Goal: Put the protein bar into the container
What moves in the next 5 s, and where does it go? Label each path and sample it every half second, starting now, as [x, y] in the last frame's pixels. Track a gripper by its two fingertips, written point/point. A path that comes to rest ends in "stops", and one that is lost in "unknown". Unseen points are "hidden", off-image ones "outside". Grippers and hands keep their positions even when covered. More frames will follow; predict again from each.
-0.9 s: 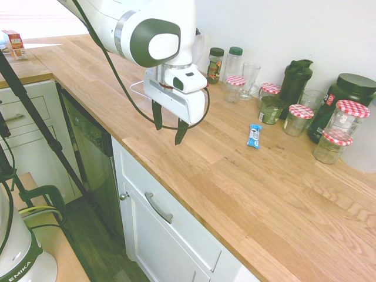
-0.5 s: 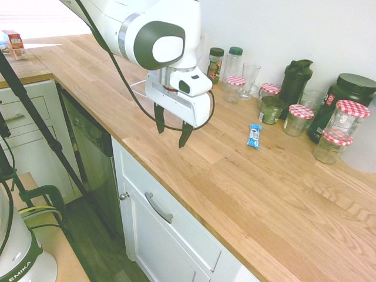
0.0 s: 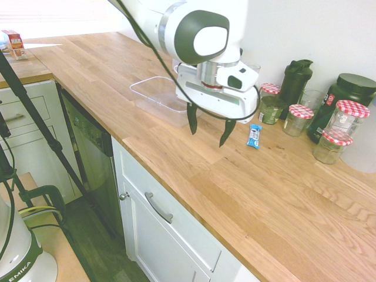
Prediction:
gripper: [223, 144]/[197, 133] [253, 136]/[226, 129] [264, 139]/[238, 133] [263, 142]/[238, 136] [261, 140]/[236, 134] [260, 138]/[236, 133] [263, 140]/[240, 134] [267, 137]/[244, 132] [269, 136]/[246, 131] [268, 138]/[246, 132] [263, 136]/[248, 132]

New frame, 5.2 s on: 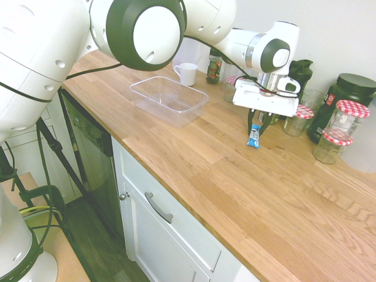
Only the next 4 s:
blue wrapped protein bar: [254, 136] [250, 130] [213, 89] [164, 89] [160, 88] [157, 89] [158, 91] [159, 93] [162, 105]
gripper: [261, 135]/[250, 132] [257, 130]/[251, 129] [223, 87]/[216, 87] [168, 86]/[162, 86] [167, 85]/[161, 85] [162, 87]/[157, 87] [163, 88]/[158, 88] [163, 88]/[158, 88] [165, 87]/[155, 88]

